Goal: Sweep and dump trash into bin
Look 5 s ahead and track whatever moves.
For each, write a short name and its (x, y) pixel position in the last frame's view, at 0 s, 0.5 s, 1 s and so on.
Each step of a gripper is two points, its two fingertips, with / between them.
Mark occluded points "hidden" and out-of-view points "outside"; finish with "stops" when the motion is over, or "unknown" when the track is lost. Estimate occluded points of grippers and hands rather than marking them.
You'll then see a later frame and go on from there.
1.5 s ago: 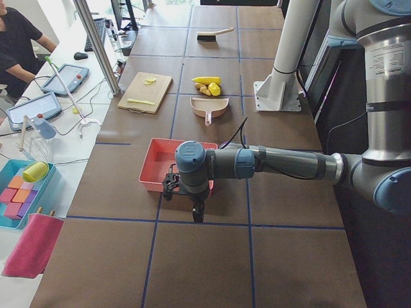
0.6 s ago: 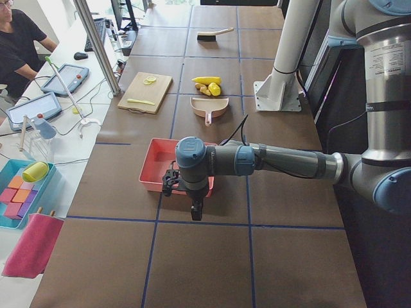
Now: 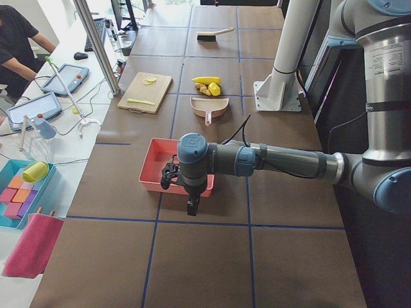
hand brush with black bristles: (211, 35) (211, 35) (211, 35) (211, 35) (211, 35) (211, 35) (211, 36) (211, 36) (211, 39) (211, 44) (211, 49)
robot's left gripper: (195, 212)/(200, 190) (185, 185)/(196, 168) (178, 154)/(193, 142) (187, 125)/(203, 117) (192, 115)/(208, 109) (195, 113)/(211, 108) (199, 114)/(215, 109) (201, 114)/(217, 113) (200, 113)/(216, 114) (201, 117)/(217, 118) (202, 119)/(217, 120)
robot's right gripper: (217, 7)/(216, 2) (215, 11)/(214, 7) (214, 19)/(214, 15) (218, 26)/(219, 22) (223, 31)/(223, 26) (225, 34)/(225, 29) (226, 35)/(226, 31) (226, 34)/(226, 32) (227, 37)/(226, 35) (227, 42)/(227, 41) (229, 47)/(229, 46)

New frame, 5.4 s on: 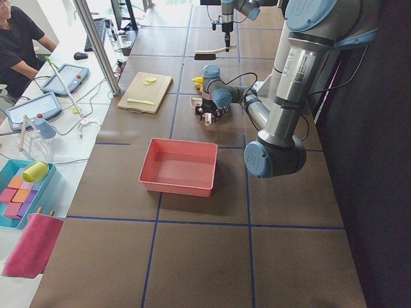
hand brush with black bristles: (210, 54) (211, 58) (213, 63) (214, 67) (216, 69) (215, 72) (214, 76) (214, 78) (213, 73) (213, 68) (213, 64)
beige dustpan: (209, 107) (209, 107) (209, 106) (209, 106) (209, 104) (209, 102) (209, 100) (210, 98) (210, 96) stops
robot's left gripper: (202, 120)/(215, 122) (204, 123)/(213, 124) (206, 123)/(212, 124) (205, 122)/(211, 123) (204, 119)/(210, 119) (204, 118)/(209, 119) (205, 116)/(210, 117) (206, 112)/(212, 113) (207, 112)/(212, 112) (207, 109)/(212, 109) (206, 108)/(211, 108)
robot's right gripper: (228, 52)/(227, 51) (230, 57)/(230, 55) (233, 62)/(233, 60) (235, 66)/(235, 64) (237, 68)/(237, 65) (236, 72)/(236, 70) (235, 75)/(235, 73) (236, 78)/(235, 76) (236, 79)/(235, 77) (236, 75)/(236, 73) (234, 63)/(234, 61)

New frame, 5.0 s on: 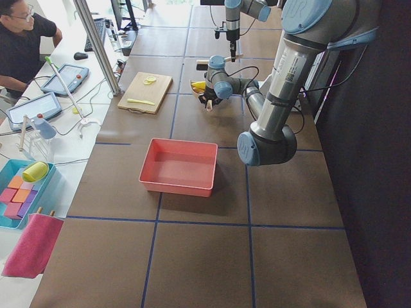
hand brush with black bristles: (213, 64) (207, 48) (204, 38) (201, 28) (199, 22) (200, 21) stops
beige dustpan: (209, 94) (205, 89) (193, 101) (180, 116) (171, 131) (168, 147) (165, 162) (165, 171) (170, 163) (175, 156) (185, 133)
yellow corn cob: (205, 85) (201, 79) (189, 91) (176, 106) (168, 116) hidden hidden hidden hidden hidden hidden
tan ginger root: (202, 90) (198, 86) (187, 99) (175, 115) (168, 125) hidden hidden hidden hidden (167, 167) (167, 167)
yellow lumpy toy food: hidden hidden hidden hidden (182, 126) (186, 143) (190, 161) (195, 171) (201, 167) (207, 163) (208, 162)
robot's left gripper: (206, 108)/(211, 108) (203, 103)/(208, 104) (195, 106)/(201, 106) (187, 123)/(193, 121) (183, 159)/(190, 157) (177, 188)/(185, 188) (168, 198)/(177, 200) (160, 189)/(168, 193) (154, 187)/(161, 192) (162, 177)/(169, 181) (173, 145)/(181, 146)
robot's right gripper: (234, 63)/(233, 60) (226, 49)/(226, 46) (220, 37)/(220, 35) (216, 26)/(216, 24) (217, 20)/(217, 18) (218, 19)/(218, 16) stops

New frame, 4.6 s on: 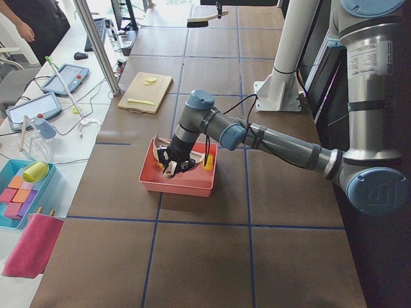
hand brush with black bristles: (202, 21) (202, 21) (202, 21) (203, 21) (203, 22) (204, 23) (205, 24) (206, 26) (207, 28) (208, 30) (209, 32)
beige dustpan: (177, 154) (187, 127) (198, 101) (204, 104) (208, 105) stops
robot's left gripper: (166, 172)/(173, 176) (176, 138)/(183, 139) (193, 120)/(200, 120) (200, 121)/(206, 122) (204, 120)/(209, 121) (204, 120)/(210, 120) (201, 116)/(211, 118) (189, 115)/(205, 116) (178, 134)/(195, 133) (171, 151)/(190, 149) (167, 158)/(187, 155)
robot's right gripper: (220, 19)/(219, 17) (220, 19)/(219, 17) (220, 19)/(219, 17) (220, 19)/(219, 17) (220, 20)/(220, 17) (221, 20)/(220, 17) (221, 22)/(221, 20) (221, 25)/(221, 23) (222, 28)/(222, 26) (223, 29)/(223, 27) (224, 31)/(223, 29)

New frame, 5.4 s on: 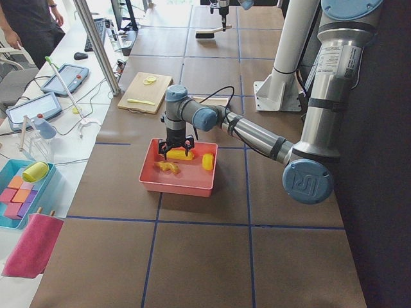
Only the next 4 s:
robot's left gripper: (167, 159)/(186, 156) (165, 163)/(184, 160) (155, 183)/(174, 175) (156, 209)/(171, 192) (168, 230)/(175, 206) (184, 243)/(187, 218) (189, 242)/(192, 218) (181, 230)/(185, 206) (180, 225)/(185, 202)
robot's right gripper: (224, 32)/(224, 30) (224, 32)/(224, 29) (222, 29)/(222, 23) (219, 20)/(219, 15) (216, 10)/(216, 6) (213, 8)/(214, 3) (212, 8)/(213, 3) (209, 9)/(210, 4) (208, 7)/(209, 3)

